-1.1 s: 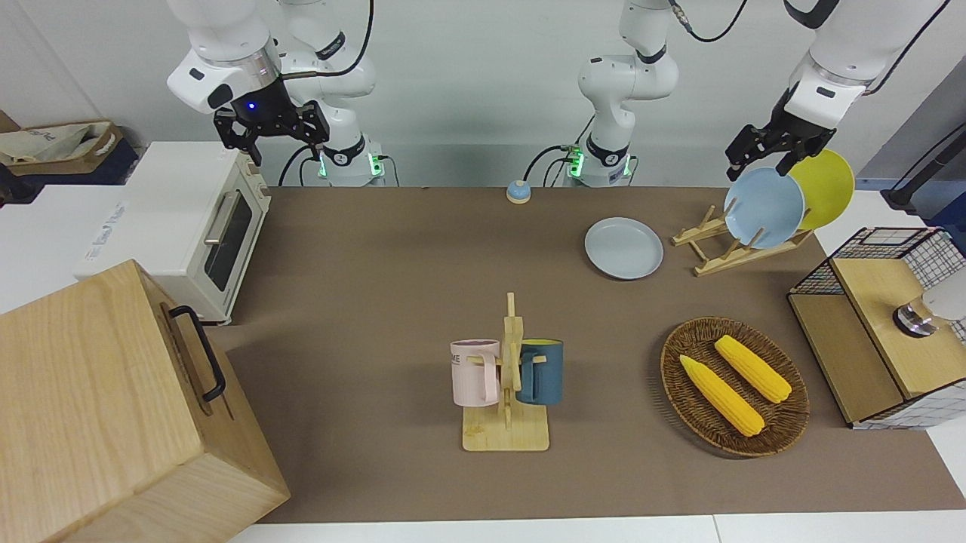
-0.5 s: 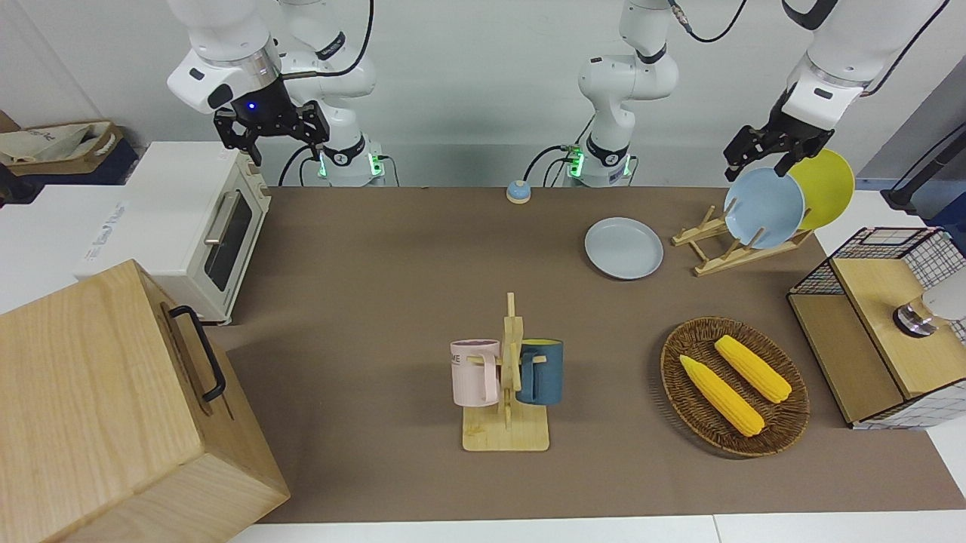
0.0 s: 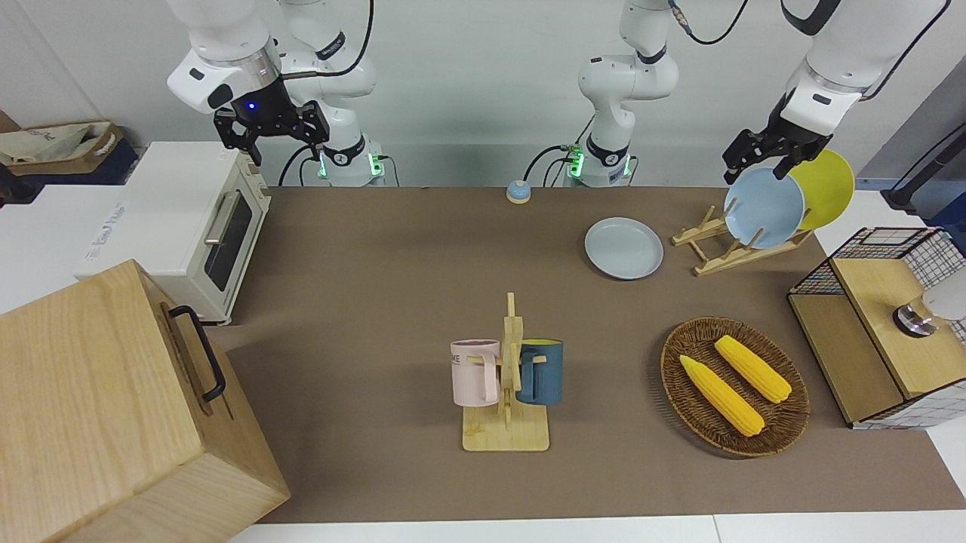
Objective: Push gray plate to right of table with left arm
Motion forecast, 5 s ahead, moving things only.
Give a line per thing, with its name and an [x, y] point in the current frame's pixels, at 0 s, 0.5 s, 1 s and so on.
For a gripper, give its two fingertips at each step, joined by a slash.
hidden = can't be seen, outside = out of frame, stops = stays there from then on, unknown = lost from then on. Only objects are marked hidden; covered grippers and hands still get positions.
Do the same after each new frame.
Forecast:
robot's left gripper: [730, 180]/[775, 175] [730, 183]/[775, 178] [709, 207]/[751, 202] [681, 226]/[717, 221] [654, 239]/[688, 235] [642, 249]/[674, 245] [641, 252]/[669, 249] [652, 253]/[657, 252] [654, 252]/[654, 252] [654, 252]/[654, 252] [645, 254]/[645, 254]

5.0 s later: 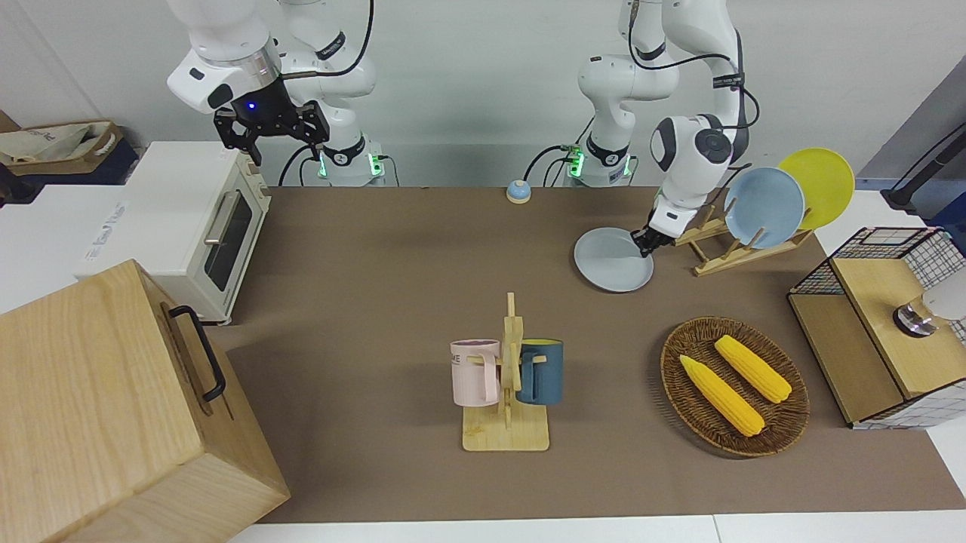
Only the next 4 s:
gray plate: [613, 259] [561, 272] [504, 278] [462, 276] [449, 273] stops
robot's left gripper: [645, 254]/[645, 254] [592, 262]/[592, 262] [532, 266]/[533, 266] [491, 263]/[492, 263] [470, 262]/[482, 256] [492, 257]/[527, 244] [608, 240]/[648, 232] [689, 209]/[734, 207] [693, 195]/[741, 197]

